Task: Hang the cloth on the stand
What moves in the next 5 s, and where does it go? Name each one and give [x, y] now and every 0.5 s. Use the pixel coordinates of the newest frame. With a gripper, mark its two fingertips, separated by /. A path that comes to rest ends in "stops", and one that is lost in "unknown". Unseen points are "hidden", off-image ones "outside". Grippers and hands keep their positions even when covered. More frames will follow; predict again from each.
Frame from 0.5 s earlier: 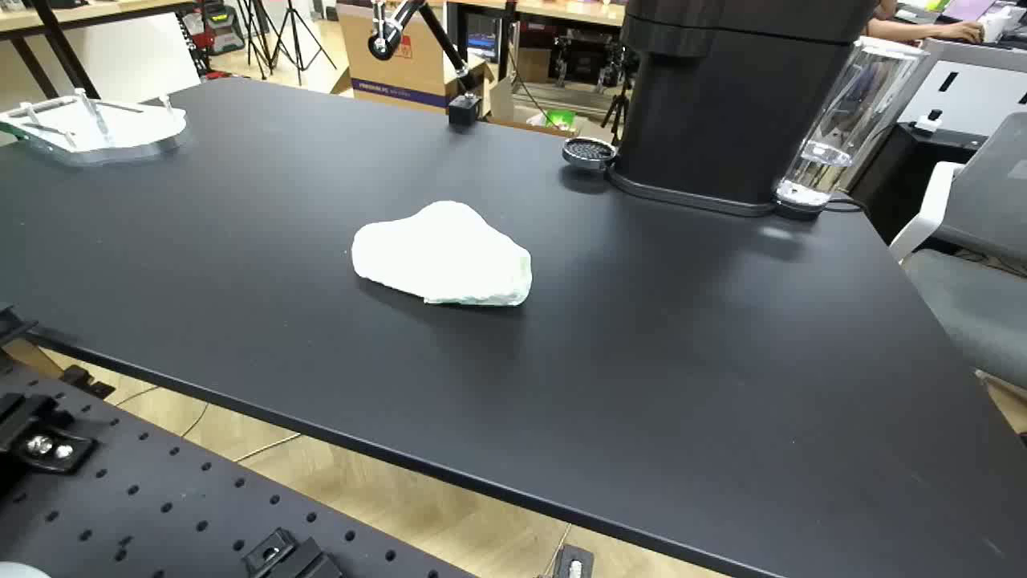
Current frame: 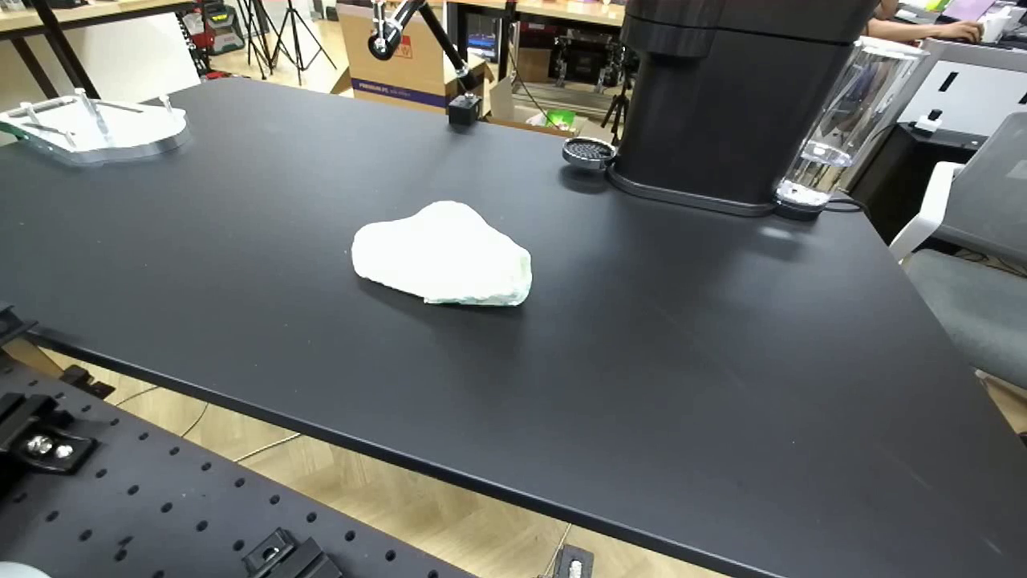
white cloth with green dots: [443, 257] [443, 257] [443, 257] [443, 257] [443, 257] [443, 257] [444, 257] [446, 257] [445, 254] [450, 194] [439, 79]
black two-finger robot gripper: outside outside outside outside outside outside [465, 224]/[545, 226] [483, 246]/[529, 249] [494, 232]/[510, 232] [473, 110]/[484, 110] outside

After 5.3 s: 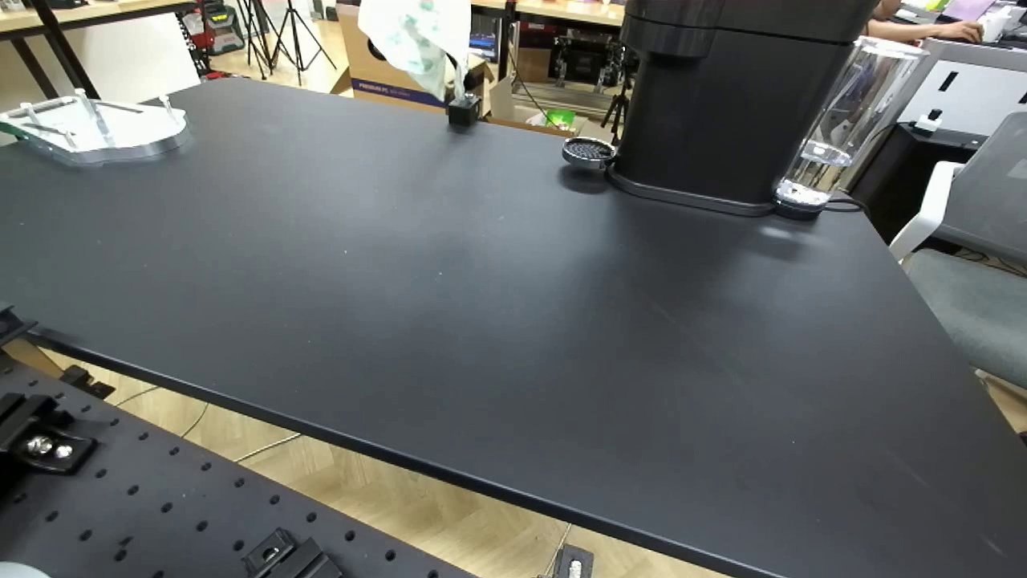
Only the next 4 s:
white cloth with green dots: [417, 16] [413, 9] [408, 1] [398, 12] [388, 28] [385, 35] [384, 41] [386, 68] [388, 98]

